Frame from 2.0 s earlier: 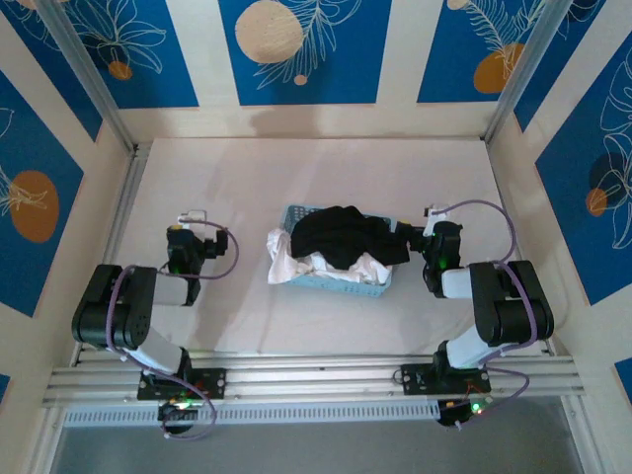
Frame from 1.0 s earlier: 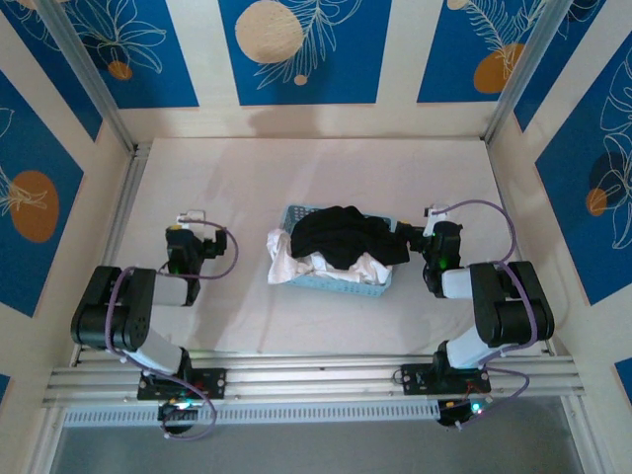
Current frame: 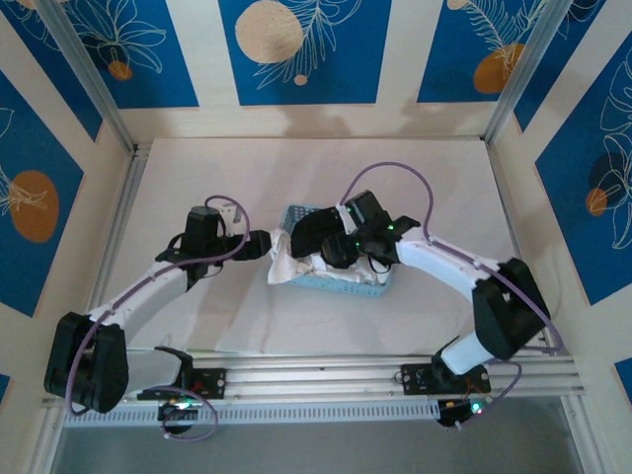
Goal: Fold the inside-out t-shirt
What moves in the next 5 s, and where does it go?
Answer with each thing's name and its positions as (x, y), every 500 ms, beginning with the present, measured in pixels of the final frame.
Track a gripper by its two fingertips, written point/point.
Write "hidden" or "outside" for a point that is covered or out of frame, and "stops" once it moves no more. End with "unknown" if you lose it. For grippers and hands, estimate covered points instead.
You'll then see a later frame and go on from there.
black t-shirt: (347, 237) (352, 226) (397, 186) (447, 193) (437, 222) (431, 234) (430, 234) (430, 234) (425, 236) (413, 238) (401, 238)
light blue plastic basket: (336, 251) (336, 251) (336, 251) (334, 250) (329, 246) (237, 212) (164, 191) (140, 193) stops
white garment: (327, 256) (327, 256) (328, 255) (327, 255) (322, 252) (238, 212) (171, 188) (149, 190) stops
robot's left gripper: (241, 241)/(268, 239) (238, 244)/(266, 242) (239, 231)/(267, 232) (309, 252)/(321, 274) (332, 276)/(332, 284) (267, 225)/(267, 225) (189, 186)/(190, 186) (170, 184)/(187, 185) (194, 167)/(219, 164) (297, 233)/(314, 236) (339, 234)/(348, 237)
robot's right gripper: (330, 248)/(353, 238) (346, 212)/(348, 212) (437, 122)/(439, 122) (447, 167)/(449, 168) (425, 178)/(444, 182) (412, 179)/(430, 182) (387, 192)/(408, 193) (401, 216)/(428, 221) (423, 230)/(431, 232) (360, 213)/(360, 213) (369, 208)/(369, 208)

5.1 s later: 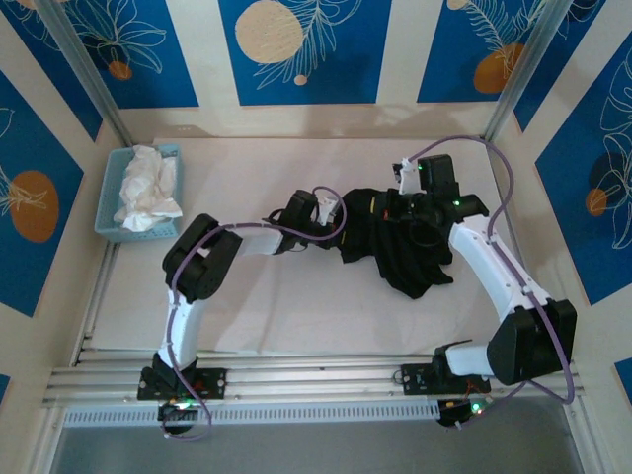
black t-shirt: (398, 238) (340, 186) (329, 208) (334, 225) (339, 237) (338, 236) (340, 226) (341, 196) (325, 179) (336, 166) (297, 203)
robot's left gripper: (345, 236)/(345, 236) (263, 142)/(263, 142) (218, 124)/(218, 124) (216, 165)/(236, 166) (341, 276)/(357, 293) (357, 297)/(361, 302) (322, 243)/(322, 243) (191, 130)/(191, 130) (183, 105)/(183, 105) (198, 59)/(198, 59) (166, 127)/(182, 123)
robot's right gripper: (373, 206)/(373, 206) (391, 140)/(391, 140) (399, 125)/(399, 125) (357, 171)/(371, 172) (415, 227)/(431, 235) (420, 242)/(437, 250) (416, 216)/(416, 216) (455, 106)/(455, 106) (467, 91)/(467, 91) (464, 73)/(464, 73) (272, 203)/(276, 201)

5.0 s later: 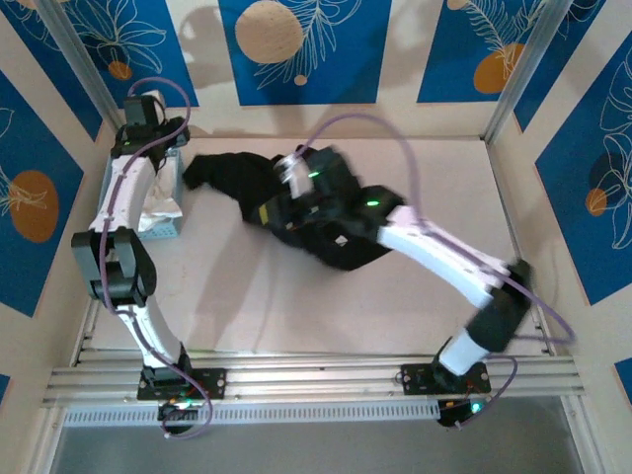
black t-shirt: (294, 205) (292, 221) (292, 221) (292, 221) (292, 220) (292, 219) (285, 217) (276, 214) (275, 214) (279, 219) (279, 220)
robot's left gripper: (164, 132)/(181, 127) (210, 221)/(234, 216) (221, 287)/(243, 282) (240, 285)/(246, 283) (235, 274)/(235, 274) (234, 279)/(234, 279) (235, 281)/(235, 281) (233, 283)/(245, 280) (234, 272)/(252, 271) (233, 276)/(253, 276) (231, 276)/(251, 275)
robot's right gripper: (264, 212)/(270, 209) (339, 217)/(357, 217) (390, 235)/(409, 240) (388, 236)/(400, 239) (386, 250)/(401, 253) (343, 264)/(356, 262) (349, 260)/(349, 260) (338, 226)/(338, 226) (322, 219)/(322, 219) (326, 225)/(326, 225) (332, 255)/(338, 253)

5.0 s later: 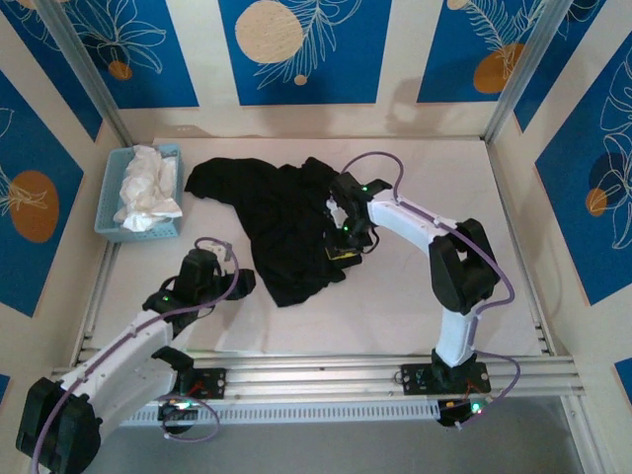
black t-shirt: (279, 220) (279, 220) (279, 220) (279, 220) (278, 218) (287, 204) (303, 218) (303, 236) (302, 240) (303, 237) (309, 227)
robot's left gripper: (231, 276)/(251, 276) (231, 278)/(251, 277) (231, 278)/(251, 277) (231, 278)/(251, 277) (236, 275)/(256, 274) (250, 271)/(269, 273) (253, 264)/(273, 270) (240, 269)/(264, 271) (291, 267)/(314, 278) (296, 256)/(300, 258) (245, 226)/(247, 227)
robot's right gripper: (334, 256)/(340, 255) (342, 266)/(354, 264) (344, 261)/(348, 260) (347, 254)/(347, 254) (327, 218)/(327, 218) (327, 153)/(327, 153) (296, 131)/(296, 131) (305, 173)/(305, 173) (302, 177)/(302, 177) (326, 163)/(326, 163) (370, 140)/(370, 140)

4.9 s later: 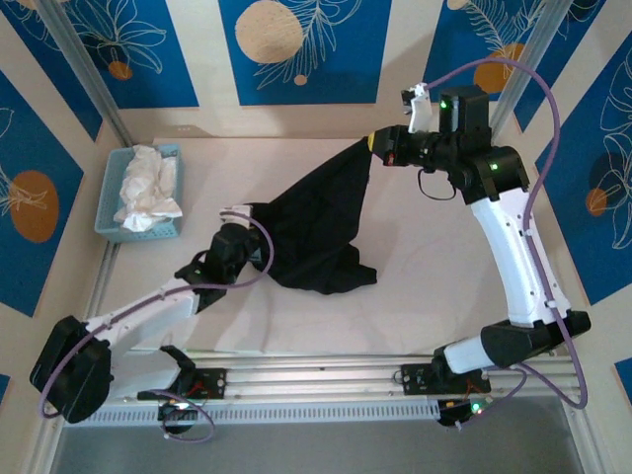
black t-shirt: (308, 227) (310, 225) (312, 223) (305, 207) (295, 186) (299, 171) (292, 129) (308, 230) stops
robot's left gripper: (248, 228)/(250, 228) (233, 236)/(241, 236) (245, 234)/(245, 234) (172, 117)/(172, 117) (165, 125)/(165, 125) (197, 53)/(197, 53) (146, 90)/(146, 90) (275, 294)/(275, 294) (290, 270)/(307, 287) (339, 255)/(353, 275) (350, 254)/(350, 254)
robot's right gripper: (372, 139)/(372, 139) (375, 133)/(375, 133) (375, 137)/(375, 137) (426, 94)/(426, 94) (438, 141)/(438, 141) (408, 72)/(408, 72) (455, 94)/(455, 94) (416, 225)/(416, 225) (410, 216)/(410, 216) (407, 209)/(407, 209) (405, 218)/(428, 225)

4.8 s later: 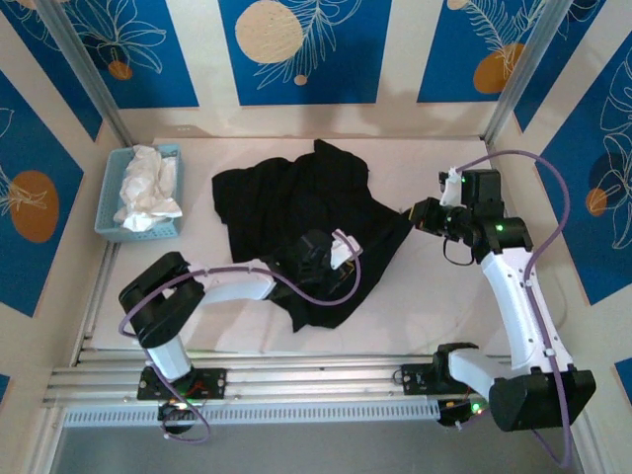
black t-shirt: (308, 231) (307, 232) (307, 232) (306, 230) (305, 223) (306, 214) (308, 211) (314, 214) (319, 216) (315, 214) (316, 207)
robot's left gripper: (350, 264)/(350, 264) (344, 236)/(344, 236) (337, 223)/(337, 223) (340, 222)/(340, 222) (362, 192)/(362, 192) (346, 153)/(346, 153) (280, 121)/(280, 121) (225, 142)/(225, 142) (259, 194)/(259, 194) (257, 193)/(257, 193) (250, 229)/(253, 228)
robot's right gripper: (413, 212)/(415, 213) (362, 252)/(383, 245) (329, 279)/(342, 264) (314, 247)/(327, 233) (293, 215)/(316, 201) (299, 217)/(328, 204) (325, 221)/(325, 221) (317, 194)/(317, 194) (306, 168)/(306, 168) (317, 163)/(317, 163) (330, 123)/(330, 123)

